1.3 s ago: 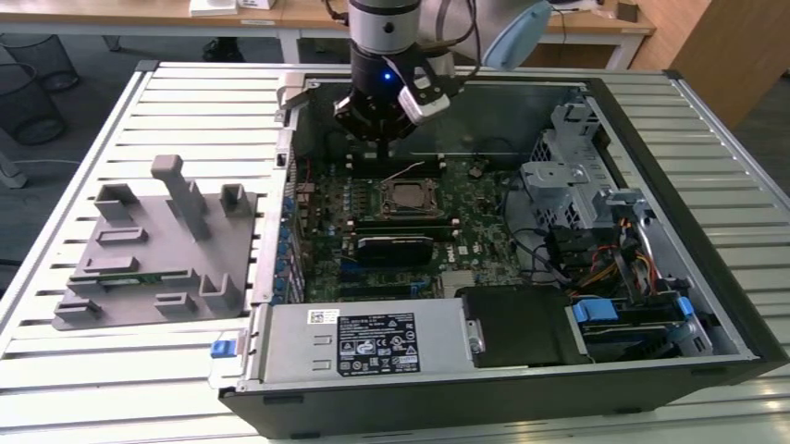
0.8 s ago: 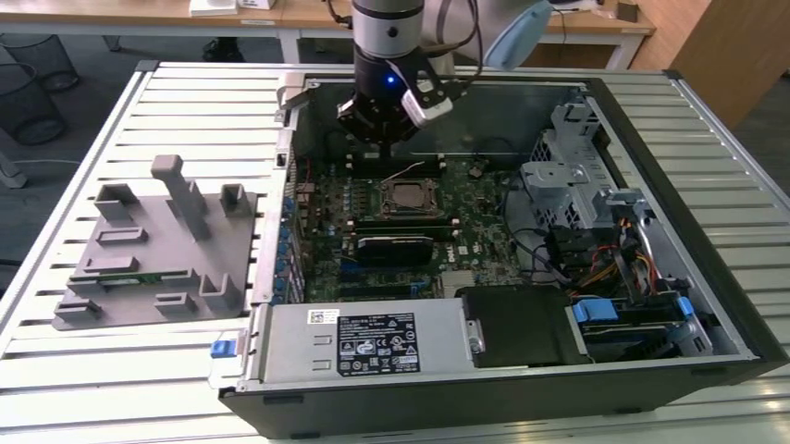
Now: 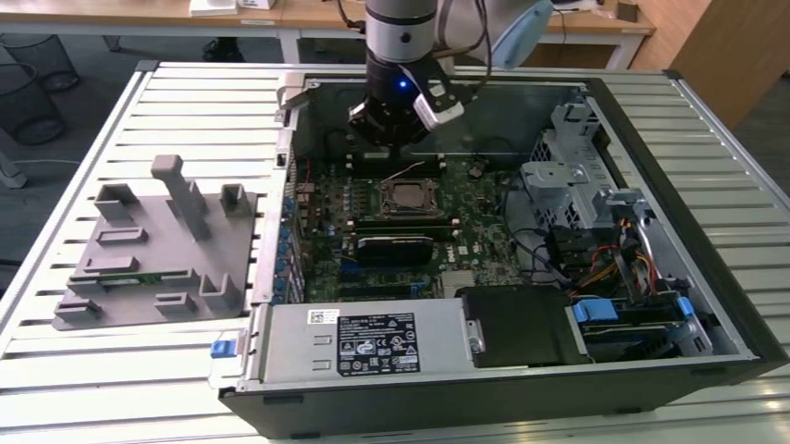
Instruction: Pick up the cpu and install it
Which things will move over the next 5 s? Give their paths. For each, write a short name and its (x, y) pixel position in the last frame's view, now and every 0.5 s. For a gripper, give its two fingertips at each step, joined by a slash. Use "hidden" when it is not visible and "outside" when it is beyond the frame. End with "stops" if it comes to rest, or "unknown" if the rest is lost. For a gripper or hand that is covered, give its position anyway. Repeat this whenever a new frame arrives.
gripper: (392, 168)/(392, 168) (393, 169)/(393, 169) (397, 170)/(397, 170) (400, 170)/(400, 170) (402, 170)/(402, 170) (404, 171)/(404, 171) (406, 172)/(406, 172) (409, 173)/(408, 173) (410, 175)/(410, 175) stops

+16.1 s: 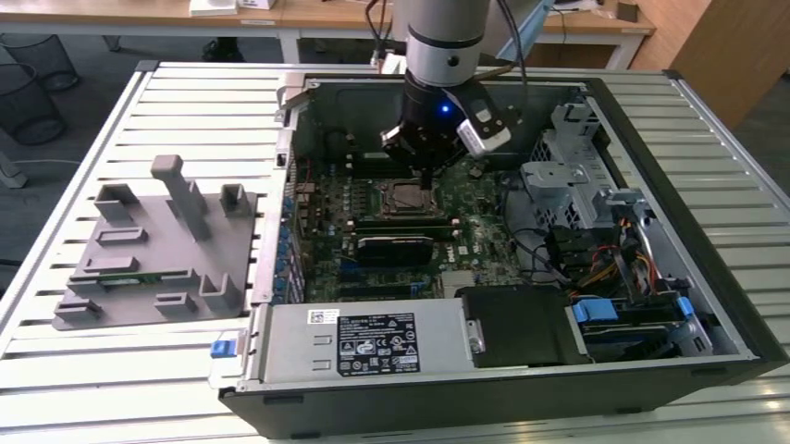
metal CPU socket lever: (430, 197) (428, 198) (426, 199) (424, 200) (423, 201) (421, 202) (419, 203) (418, 204) (416, 205) stops
gripper: (422, 192)/(422, 192) (422, 193)/(421, 193) (421, 197)/(421, 197) (420, 203)/(420, 203) (419, 205)/(419, 205) (418, 208)/(418, 208) (414, 208)/(413, 208) (411, 209)/(411, 209) (408, 209)/(408, 209) (404, 211)/(403, 211) (400, 214)/(400, 214)

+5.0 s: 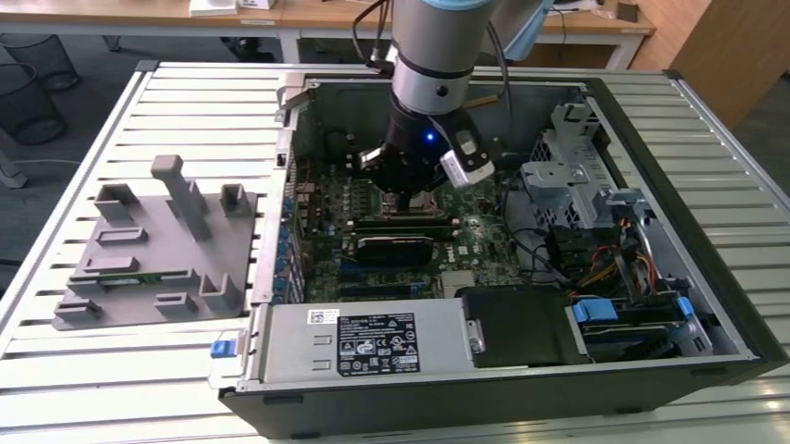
gripper: (400, 214)/(400, 214) (399, 217)/(398, 217) (398, 215)/(398, 215) (397, 216)/(397, 216) (395, 218)/(395, 218) (390, 218)/(390, 218) stops

